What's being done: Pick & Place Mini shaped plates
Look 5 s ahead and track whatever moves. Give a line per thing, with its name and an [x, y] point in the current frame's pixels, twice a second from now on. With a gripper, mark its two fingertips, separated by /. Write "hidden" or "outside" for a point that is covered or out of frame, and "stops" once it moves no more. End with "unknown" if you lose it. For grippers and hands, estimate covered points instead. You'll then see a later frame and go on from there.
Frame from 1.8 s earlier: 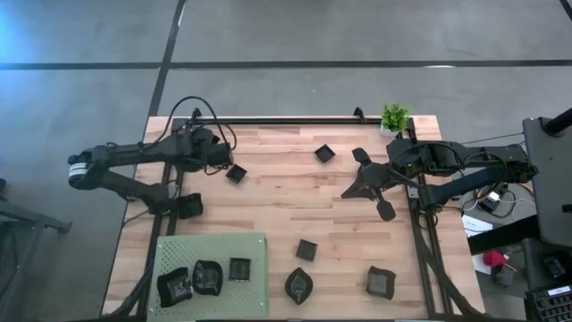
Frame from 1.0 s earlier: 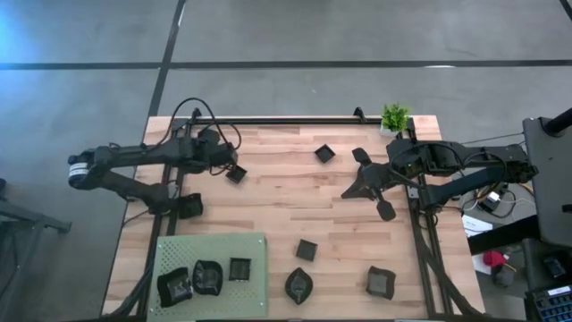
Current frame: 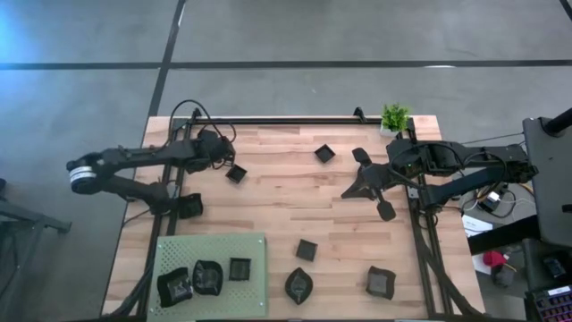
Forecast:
black square wavy plate: [208, 143] [208, 143] [208, 143] [208, 143] [206, 144] [209, 142] [214, 142] [226, 169] [220, 199] [213, 230] [205, 254]
robot's left gripper: [209, 146]/[215, 148] [207, 148]/[213, 149] [208, 145]/[214, 147] [208, 148]/[214, 149] [211, 149]/[211, 149] [216, 147]/[216, 147] [221, 150]/[221, 150] [227, 183]/[227, 183] [219, 221]/[219, 221] [204, 242]/[204, 242] [191, 274]/[191, 274]

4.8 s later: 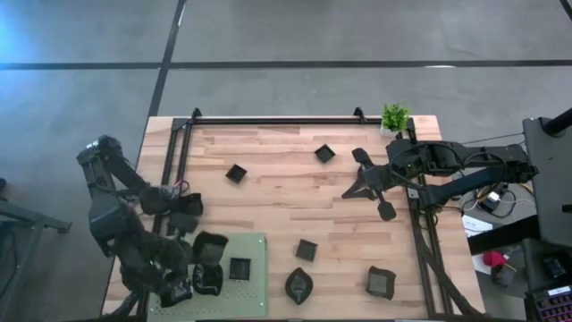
black square wavy plate: [209, 248] [199, 262] [188, 277] [183, 281] [180, 283] stops
robot's left gripper: [199, 262]/[199, 262] [181, 282]/[181, 282] [178, 293]/[178, 293] [170, 302]/[170, 302] [164, 300]/[164, 300] stops
robot's right gripper: [342, 198]/[342, 198] [342, 198]/[342, 198] [342, 198]/[342, 198] [342, 198]/[342, 198] [342, 198]/[342, 198] [342, 198]/[342, 198] [343, 198]/[343, 198] [355, 217]/[355, 217] stops

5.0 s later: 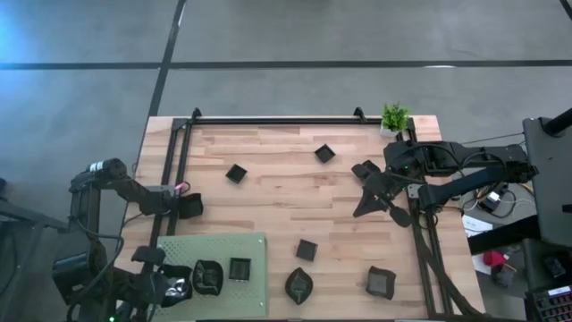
robot's left gripper: [163, 297]/[163, 297] [163, 295]/[163, 295] [163, 294]/[162, 296] [167, 290]/[165, 296] [197, 268]/[196, 274] [222, 228]/[224, 233] [237, 202]/[240, 207] stops
robot's right gripper: [354, 217]/[354, 217] [354, 217]/[354, 217] [354, 217]/[354, 217] [354, 217]/[354, 217] [354, 217]/[354, 217] [354, 217]/[354, 217] [354, 217]/[354, 217] [354, 216]/[354, 216] [349, 205]/[349, 205] [352, 184]/[352, 182] [354, 177]/[359, 171]

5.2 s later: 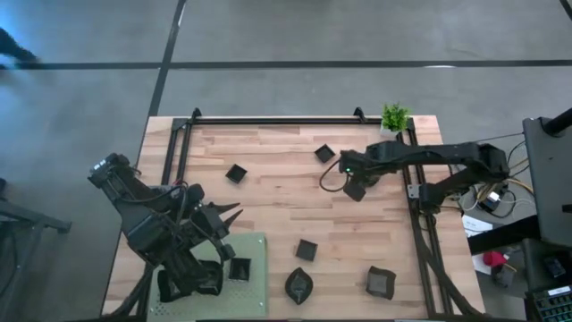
black leaf-shaped plate: [369, 173] [369, 173] [368, 173] [365, 174] [352, 175] [337, 177] [314, 184] [291, 191] [279, 194] stops
robot's right gripper: [357, 179]/[362, 173] [359, 182]/[363, 176] [359, 183]/[363, 178] [361, 179]/[363, 177] [362, 179]/[362, 179] [338, 187]/[338, 187] [312, 194]/[312, 193] [298, 201]/[298, 201] [286, 204]/[286, 204] stops

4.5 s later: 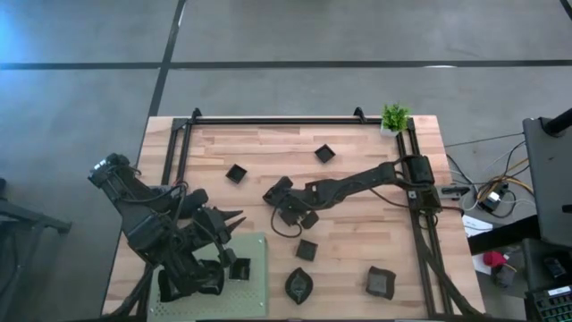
robot's left gripper: [243, 212]/[245, 216] [243, 211]/[246, 216] [248, 199]/[251, 204] [247, 183]/[249, 187] [270, 180]/[271, 184] [267, 181]/[268, 184] stops
robot's right gripper: [284, 205]/[284, 205] [286, 207]/[283, 203] [299, 204]/[297, 201] [323, 202]/[321, 199] [338, 196]/[336, 192] stops

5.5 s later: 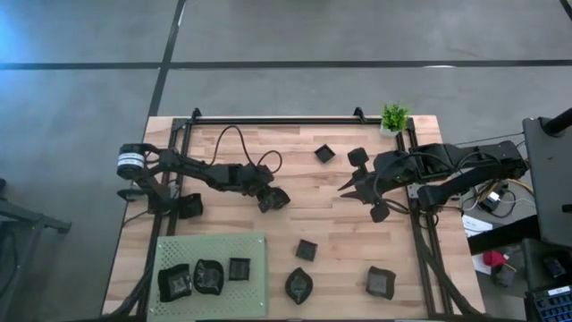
black leaf-shaped plate: [275, 198] [275, 198] [275, 199] [275, 198] [275, 195] [275, 192] [265, 200] [248, 217] [232, 233] [218, 253] [207, 271]
robot's left gripper: [269, 188]/[271, 191] [270, 190]/[271, 193] [270, 190]/[271, 193] [271, 191]/[271, 191] [277, 187]/[277, 187] [276, 180]/[276, 180] [260, 184]/[260, 184] [241, 200]/[241, 200] [233, 220]/[233, 220] [223, 241]/[223, 241] [211, 260]/[211, 260]

